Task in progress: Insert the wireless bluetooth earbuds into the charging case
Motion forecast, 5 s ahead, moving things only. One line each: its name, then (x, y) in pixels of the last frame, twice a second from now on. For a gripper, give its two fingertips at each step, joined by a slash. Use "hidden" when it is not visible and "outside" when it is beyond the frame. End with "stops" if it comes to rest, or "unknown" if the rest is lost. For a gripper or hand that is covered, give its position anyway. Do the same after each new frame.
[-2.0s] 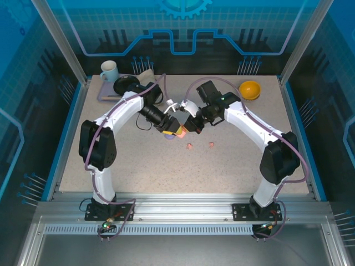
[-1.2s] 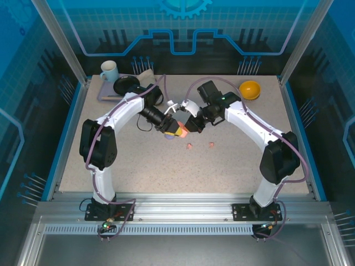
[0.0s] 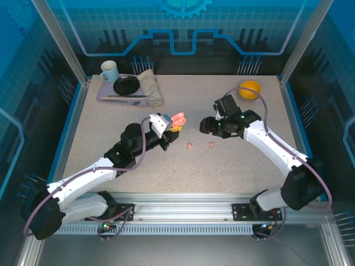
pink charging case: (177, 120) (169, 114) (160, 110) (157, 109) (157, 109) (157, 109) (158, 110) (161, 109) (165, 107) (173, 106) (176, 103)
pink earbud: (189, 146) (189, 146) (189, 146) (189, 146) (189, 146) (189, 146) (189, 146) hidden hidden (196, 88) (187, 95)
robot's left gripper: (177, 123)/(180, 126) (168, 116)/(172, 119) (161, 113)/(164, 114) (158, 111)/(162, 113) (158, 111)/(162, 113) (159, 112)/(162, 113) (159, 113)/(163, 115) (160, 114)/(164, 116) (166, 112)/(169, 115) (175, 109)/(178, 112) (177, 106)/(180, 108)
robot's right gripper: (203, 129)/(214, 131) (191, 136)/(203, 138) (188, 142)/(199, 147) (186, 143)/(196, 147) (186, 143)/(193, 147) (187, 144)/(193, 147) (188, 145)/(192, 146) (192, 139)/(196, 140) (200, 108)/(204, 109) (200, 90)/(204, 90) (189, 95)/(192, 93)

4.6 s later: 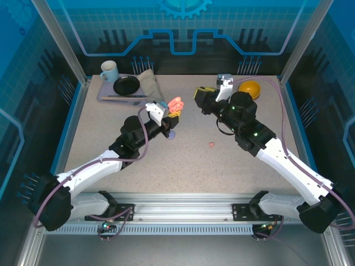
pink charging case: (175, 105) (176, 102) (176, 100) (176, 100) (176, 100) (177, 101) (173, 101) (154, 98) (136, 94) (133, 94) (133, 95)
pink earbud: (196, 88) (185, 97) (172, 104) (170, 104) (171, 102) (166, 126) (159, 151) (158, 152) (158, 152) hidden hidden
robot's left gripper: (176, 109)/(179, 111) (177, 106)/(181, 108) (178, 104)/(181, 106) (178, 104)/(181, 106) (178, 104)/(181, 107) (178, 104)/(181, 107) (176, 111)/(179, 113) (153, 100)/(156, 101) (137, 98)/(141, 99) (134, 99)/(138, 99) (134, 100)/(138, 100)
robot's right gripper: (197, 90)/(201, 89) (187, 96)/(190, 95) (174, 102)/(176, 100) (175, 99)/(177, 98) (177, 97)/(179, 96) (178, 99)/(180, 98) (197, 106)/(204, 105) (173, 140)/(185, 139) (155, 152)/(166, 145) (154, 155)/(163, 149) (156, 153)/(162, 148)

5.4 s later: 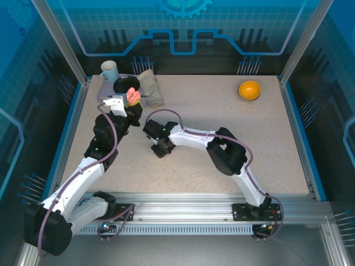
pink earbud: (162, 156) (181, 152) hidden hidden hidden hidden (202, 154) (201, 154) (201, 154) (201, 154) hidden
robot's right gripper: (160, 154)/(165, 150) (175, 151)/(180, 150) (182, 145)/(186, 146) (196, 148)/(201, 147) (195, 152)/(202, 149) (192, 154)/(203, 151) (198, 151)/(205, 151) (198, 151)/(206, 151) (198, 151)/(206, 151) (198, 152)/(204, 151) (189, 151)/(194, 152)

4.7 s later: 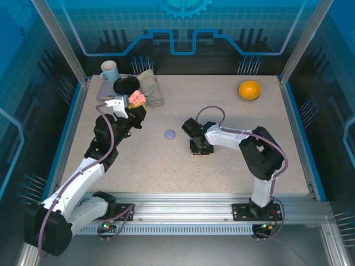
pink charging case: (137, 99) (136, 97) (135, 97) (134, 97) (133, 97) (132, 95) (131, 93) (132, 96) (142, 103) (153, 109) (158, 111)
pink earbud: (201, 154) hidden (164, 151) hidden hidden hidden hidden hidden (204, 152) stops
robot's left gripper: (140, 103)/(143, 103) (140, 101)/(143, 102) (138, 102)/(141, 102) (136, 102)/(140, 102) (137, 102)/(140, 102) (135, 99)/(138, 99) (134, 98)/(138, 98) (134, 101)/(138, 101) (143, 108)/(146, 109) (159, 117)/(162, 118) (160, 117)/(163, 118)
robot's right gripper: (198, 152)/(203, 152) (176, 148)/(180, 149) (160, 148)/(163, 149) (175, 147)/(179, 147) (198, 139)/(202, 137) (193, 144)/(195, 142) (185, 150)/(190, 144) (197, 148)/(208, 145) (198, 149)/(209, 150) stops

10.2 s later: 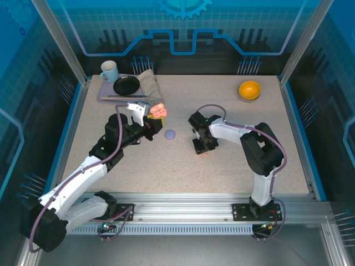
pink earbud: (205, 152) (205, 152) (205, 152) (205, 152) (205, 152) (206, 153) (208, 155) (209, 157) (210, 159) (207, 158) (205, 156)
robot's right gripper: (200, 152)/(206, 150) (200, 152)/(206, 150) (200, 152)/(206, 150) (201, 153)/(206, 151) (201, 153)/(206, 151) (202, 153)/(205, 152) (203, 154)/(207, 153) (202, 157)/(210, 154) (204, 161)/(211, 158) (200, 164)/(207, 162) (201, 153)/(212, 152)

